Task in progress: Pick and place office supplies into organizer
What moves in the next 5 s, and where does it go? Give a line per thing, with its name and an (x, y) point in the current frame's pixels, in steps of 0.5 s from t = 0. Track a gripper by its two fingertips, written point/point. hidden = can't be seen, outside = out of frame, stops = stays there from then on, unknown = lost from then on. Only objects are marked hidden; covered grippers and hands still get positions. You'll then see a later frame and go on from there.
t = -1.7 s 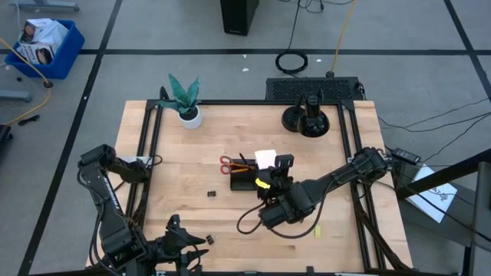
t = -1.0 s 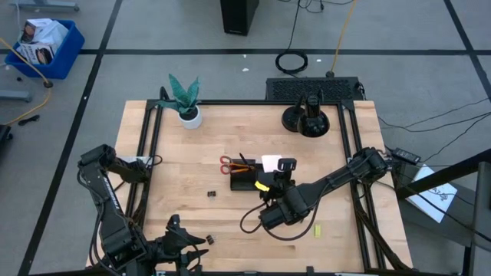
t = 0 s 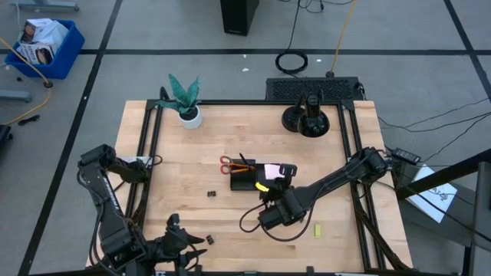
pink sticky note pad: (274, 172) (271, 173) (269, 174) (268, 178) stops
robot's right gripper: (276, 177)/(276, 177) (273, 178)/(273, 178) (271, 178)/(271, 178) (271, 181)/(271, 181) (270, 183)/(270, 183) (271, 182)/(271, 182) (269, 180)/(269, 180) (271, 178)/(271, 178) (268, 178)/(268, 178) (268, 181)/(268, 181) (269, 184)/(269, 184)

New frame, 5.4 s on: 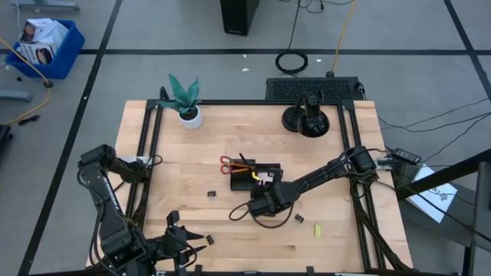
robot's left gripper: (205, 238)/(206, 247) (205, 238)/(206, 247) (205, 238)/(206, 247) (205, 238)/(206, 247) (205, 238)/(206, 247) (205, 238)/(206, 247) (205, 238)/(206, 247) (207, 235)/(209, 244) (208, 234)/(210, 243) (210, 233)/(212, 241) (212, 230)/(215, 238)
robot's right gripper: (268, 186)/(268, 186) (269, 187)/(269, 187) (266, 187)/(266, 187) (266, 189)/(267, 187) (266, 188)/(266, 187) (267, 192)/(267, 190) (268, 197)/(268, 191) (268, 200)/(269, 194) (286, 223)/(286, 217) (307, 241)/(308, 235) (311, 237)/(315, 233)

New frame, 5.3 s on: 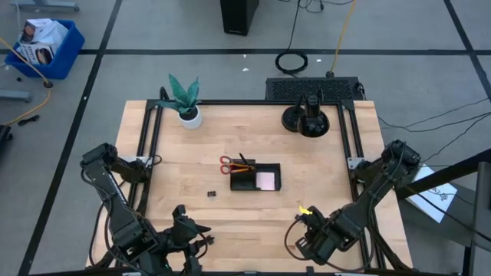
robot's right gripper: (311, 238)/(315, 235) (314, 244)/(319, 242) (315, 239)/(320, 237) (315, 233)/(320, 232) (315, 232)/(322, 231) (314, 233)/(321, 232) (312, 232)/(319, 231) (314, 230)/(320, 229) (316, 230)/(318, 230) (319, 226)/(320, 226) (301, 216)/(301, 216)

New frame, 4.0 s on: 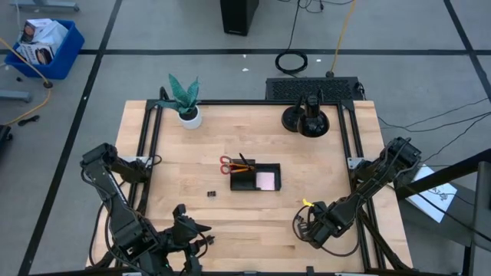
robot's right gripper: (316, 230)/(318, 230) (319, 226)/(320, 226) (301, 216)/(301, 216) (299, 214)/(299, 214) (298, 215)/(298, 215) (282, 218)/(282, 218) (279, 218)/(279, 218) (273, 221)/(273, 221) (271, 232)/(271, 231) (264, 230)/(264, 228) (276, 242)/(276, 240)

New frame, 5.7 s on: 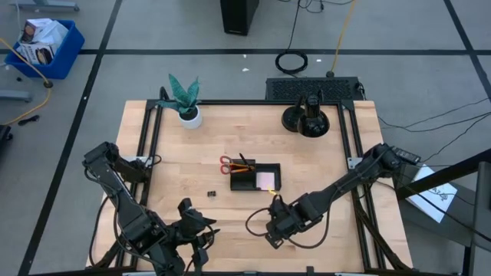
robot's left gripper: (218, 222)/(220, 230) (218, 221)/(220, 230) (218, 221)/(220, 230) (218, 221)/(220, 230) (218, 222)/(220, 230) (218, 221)/(220, 230) (218, 221)/(220, 229) (218, 221)/(220, 229) (218, 221)/(221, 230) (221, 224)/(223, 232) (233, 227)/(236, 235)

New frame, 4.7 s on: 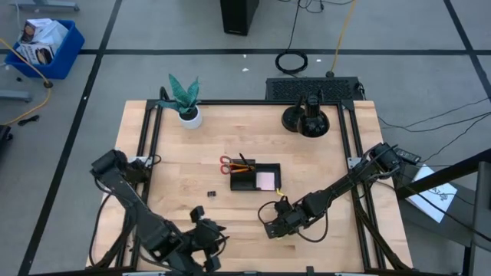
robot's left gripper: (227, 229)/(230, 237) (236, 226)/(239, 233) (237, 225)/(240, 232) (236, 227)/(239, 234) (236, 227)/(238, 235) (234, 230)/(236, 238) (232, 233)/(235, 240) (234, 230)/(237, 237) (231, 235)/(234, 242) stops
robot's right gripper: (274, 232)/(280, 231) (277, 231)/(283, 229) (275, 233)/(281, 232) (267, 239)/(272, 237) (258, 240)/(262, 237) (257, 243)/(258, 237) (271, 254)/(268, 249) (271, 242)/(267, 238) (272, 232)/(267, 230) (280, 239)/(275, 237) (274, 238)/(269, 236)

